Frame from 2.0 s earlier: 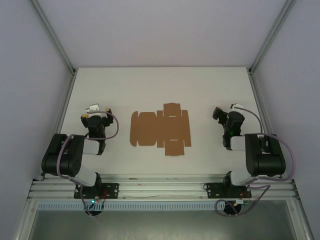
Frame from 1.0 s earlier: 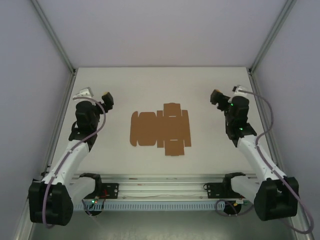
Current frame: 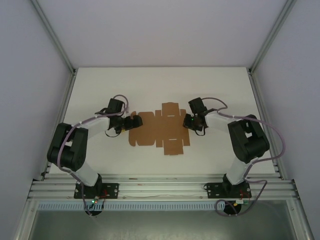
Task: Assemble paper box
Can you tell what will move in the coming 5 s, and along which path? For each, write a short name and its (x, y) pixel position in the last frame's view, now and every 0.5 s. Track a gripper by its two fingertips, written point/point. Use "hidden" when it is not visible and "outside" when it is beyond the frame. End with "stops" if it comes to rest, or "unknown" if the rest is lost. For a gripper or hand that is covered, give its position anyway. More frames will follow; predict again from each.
brown cardboard box blank: (161, 128) (161, 126) (162, 123) (162, 117) (164, 97) (166, 94) (166, 101) (164, 123) (160, 127) stops
robot's left gripper: (129, 127)/(142, 123) (138, 125)/(148, 121) (140, 115)/(146, 114) (145, 114)/(145, 113) (145, 95)/(145, 95) (142, 94)/(142, 94) (127, 101)/(140, 100) (120, 117)/(136, 113) (139, 96)/(151, 92) (154, 90)/(165, 87) (159, 100)/(167, 98)
robot's right gripper: (182, 126)/(185, 126) (182, 125)/(184, 125) (182, 125)/(184, 125) (182, 121)/(190, 122) (191, 103)/(201, 102) (192, 102)/(193, 101) (191, 106)/(192, 106) (182, 114)/(182, 113) (176, 111)/(176, 111) stops

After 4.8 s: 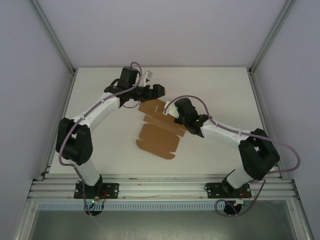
brown cardboard box blank: (162, 127) (161, 127) (161, 126) (163, 125) (163, 122) (161, 121) stops
robot's left gripper: (157, 95)/(167, 93) (162, 100)/(169, 98) (165, 102)/(168, 101) (166, 103)/(167, 102) (164, 102)/(166, 102) (132, 104)/(147, 100) (119, 113)/(135, 110) (128, 109)/(141, 108) (137, 110)/(147, 111) (147, 111)/(151, 111) (149, 111)/(154, 111)

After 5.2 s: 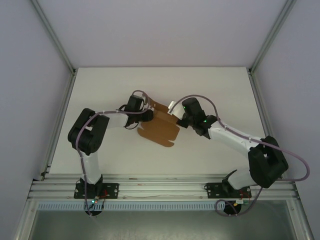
brown cardboard box blank: (161, 121) (166, 124) (166, 122) (165, 124) (165, 124) (165, 124) (166, 124) (166, 125) stops
robot's left gripper: (149, 114)/(153, 114) (136, 120)/(149, 119) (121, 94)/(137, 95) (138, 90)/(148, 100) (145, 98)/(148, 102) (147, 101)/(148, 102) (152, 102)/(153, 102) (148, 112)/(152, 113) (137, 111)/(153, 113) (118, 103)/(132, 101) (141, 115)/(150, 119)
robot's right gripper: (176, 113)/(176, 113) (181, 109)/(181, 109) (175, 108)/(175, 108) (176, 107)/(176, 107) (175, 108)/(175, 107) (175, 107)/(175, 106) (173, 105)/(173, 105) (174, 111)/(174, 111) stops

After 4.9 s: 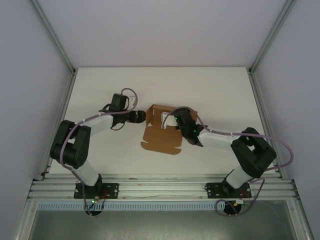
brown cardboard box blank: (166, 128) (166, 125) (166, 126) (166, 126) (164, 126) (165, 129) (166, 132) (166, 132) (165, 130) (164, 131) (165, 134)
robot's left gripper: (136, 113)/(146, 115) (143, 113)/(152, 118) (146, 113)/(156, 117) (154, 111)/(159, 114) (154, 109)/(155, 110) (158, 113)/(159, 113) (159, 115)/(161, 116) (157, 116)/(160, 118) (157, 115)/(160, 117) (162, 114)/(162, 114) (157, 117)/(158, 117)
robot's right gripper: (175, 111)/(175, 111) (172, 109)/(172, 109) (173, 114)/(173, 114) (173, 115)/(173, 115) (174, 118)/(173, 109) (172, 106)/(186, 91) (165, 112)/(174, 103) (164, 115)/(172, 107) (164, 115)/(171, 107) (165, 114)/(173, 107) (174, 113)/(183, 103)

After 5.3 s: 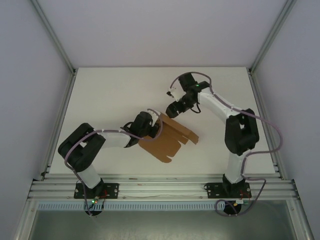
brown cardboard box blank: (166, 137) (165, 137) (165, 137) (165, 137) (165, 136) (166, 134) (168, 132) (171, 131) stops
robot's left gripper: (159, 123)/(159, 123) (160, 123)/(161, 123) (153, 123)/(159, 127) (157, 121)/(162, 125) (158, 122)/(164, 127) (163, 116)/(168, 123) (171, 117)/(173, 119) (170, 115)/(171, 116) (168, 118)/(169, 119) (169, 118)/(170, 118) (160, 116)/(166, 119)
robot's right gripper: (167, 116)/(173, 108) (164, 119)/(168, 114) (164, 118)/(168, 114) (165, 118)/(168, 114) (168, 116)/(172, 112) (170, 116)/(173, 112) (171, 114)/(174, 111) (173, 111)/(179, 106) (174, 111)/(181, 107) (172, 114)/(179, 111) (172, 112)/(178, 109)

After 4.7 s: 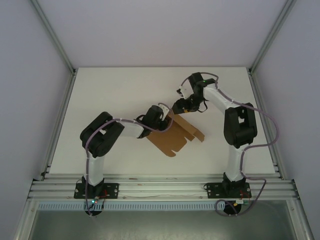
brown cardboard box blank: (174, 132) (172, 131) (171, 129) (170, 127) (166, 123) (163, 120) (161, 116) (158, 118) (158, 119) (159, 118) (160, 116)
robot's left gripper: (168, 118)/(170, 119) (161, 116)/(166, 119) (171, 111)/(172, 111) (166, 108)/(166, 108) (157, 105)/(158, 105) (154, 108)/(155, 108) (153, 102)/(154, 102) (152, 101)/(153, 101) (143, 107)/(144, 107) (145, 106)/(146, 106) (146, 105)/(147, 105)
robot's right gripper: (172, 114)/(179, 111) (172, 112)/(178, 109) (173, 110)/(179, 108) (177, 108)/(190, 104) (187, 115)/(200, 105) (188, 108)/(188, 108) (185, 106)/(185, 106) (184, 106)/(185, 105) (184, 105)/(199, 97) (178, 105)/(192, 99) (171, 104)/(187, 97)

